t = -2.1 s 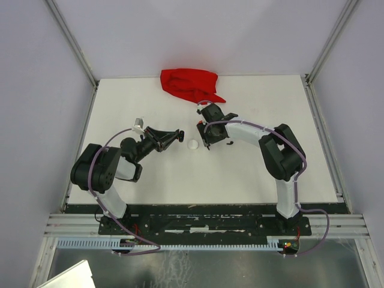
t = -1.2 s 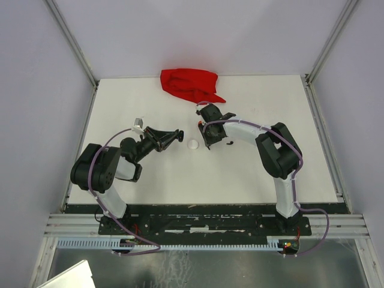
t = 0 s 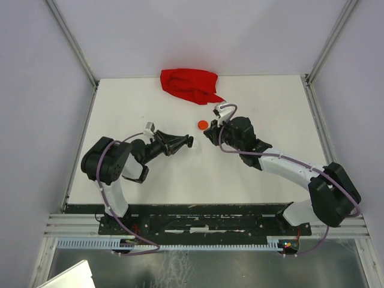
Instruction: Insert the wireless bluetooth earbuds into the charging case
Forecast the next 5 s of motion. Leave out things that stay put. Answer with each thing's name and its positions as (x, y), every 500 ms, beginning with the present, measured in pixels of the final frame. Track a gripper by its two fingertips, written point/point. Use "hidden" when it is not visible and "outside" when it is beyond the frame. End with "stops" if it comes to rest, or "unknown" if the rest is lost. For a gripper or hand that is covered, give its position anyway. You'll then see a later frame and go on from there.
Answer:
black round charging case: (190, 142) (196, 139) (197, 138) (197, 138) (197, 137) (198, 137) (198, 137) (198, 136) (198, 135) stops
robot's left gripper: (186, 140)/(186, 138) (191, 136)/(191, 134) (194, 135)/(193, 133) (194, 135)/(193, 133) (194, 135)/(193, 132) (195, 134)/(194, 132) (195, 135)/(194, 132) (195, 134)/(194, 131) (194, 133)/(193, 130) stops
robot's right gripper: (204, 131)/(206, 130) (197, 131)/(199, 129) (195, 130)/(197, 129) (196, 131)/(197, 129) (196, 131)/(197, 129) (196, 132)/(197, 130) (196, 132)/(198, 131) (196, 132)/(198, 130) (197, 131)/(199, 130) (198, 131)/(200, 129) (198, 134)/(202, 130)

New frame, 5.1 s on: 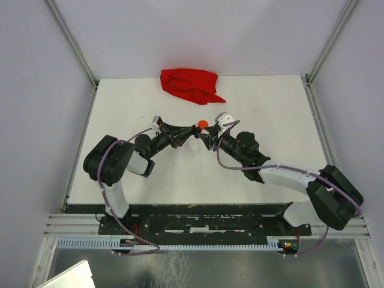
black round charging case: (197, 133) (198, 137) (200, 142) (201, 143) (201, 141) (199, 140) (195, 139) stops
robot's left gripper: (193, 130)/(192, 128) (195, 139)/(194, 137) (196, 142)/(196, 140) (197, 143)/(197, 141) (198, 139)/(198, 137) (198, 137)/(198, 135) (191, 137)/(190, 135) stops
robot's right gripper: (198, 134)/(204, 128) (206, 121)/(219, 113) (218, 138)/(230, 132) (211, 143)/(223, 137) (204, 146)/(215, 139) (204, 146)/(216, 139) (222, 140)/(234, 137) (232, 144)/(244, 141) (234, 144)/(247, 141) (231, 139)/(244, 137) (230, 136)/(242, 134)

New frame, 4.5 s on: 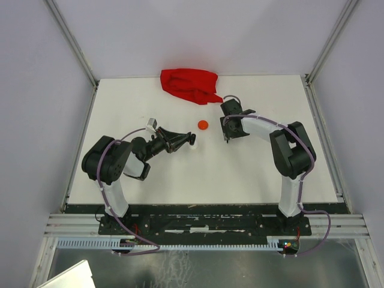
robot's right gripper: (230, 138)/(242, 135) (230, 136)/(243, 134) (222, 136)/(233, 134) (219, 138)/(228, 137) (221, 138)/(228, 137) (221, 137)/(227, 136) (222, 137)/(227, 136) (223, 137)/(227, 136) (223, 138)/(228, 137) (225, 138)/(227, 138) (217, 129)/(220, 128)

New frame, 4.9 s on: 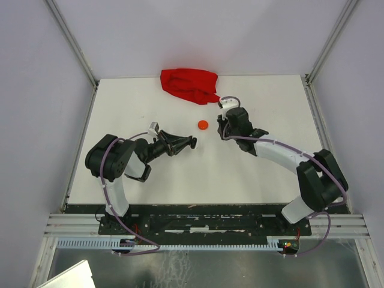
black round charging case: (194, 143) (197, 142) (199, 141) stops
robot's left gripper: (190, 141)/(190, 139) (194, 142)/(194, 139) (196, 138)/(196, 136) (197, 137)/(197, 135) (197, 137)/(196, 135) (197, 136)/(196, 134) stops
robot's right gripper: (219, 130)/(221, 129) (209, 129)/(211, 127) (202, 132)/(203, 130) (199, 135)/(201, 133) (198, 137)/(200, 134) (199, 136)/(200, 134) (198, 139)/(203, 132) (211, 115)/(222, 109) (213, 141)/(224, 135) (206, 143)/(217, 137) (203, 142)/(215, 136)

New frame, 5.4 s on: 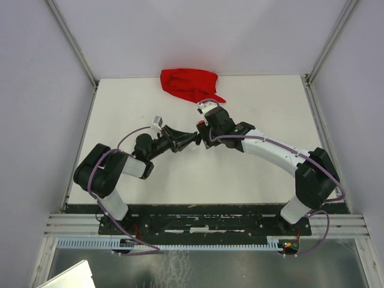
black round charging case: (198, 139) (199, 139) (198, 136) (199, 135) (198, 134) (196, 133) (186, 128) (180, 125) stops
robot's left gripper: (195, 137)/(195, 135) (196, 138)/(196, 136) (193, 134)/(193, 132) (195, 134)/(194, 131) (194, 134)/(194, 131) (193, 136)/(193, 133) (179, 132)/(180, 129) (177, 127)/(178, 125) (173, 128)/(177, 121) (143, 131)/(150, 120) (128, 130)/(140, 118)
robot's right gripper: (205, 141)/(216, 135) (205, 137)/(217, 132) (210, 143)/(222, 136) (197, 145)/(208, 136) (197, 140)/(208, 131) (202, 136)/(214, 129) (211, 133)/(226, 127) (213, 135)/(229, 129) (214, 135)/(231, 130) (229, 122)/(251, 124) (251, 120)/(272, 127)

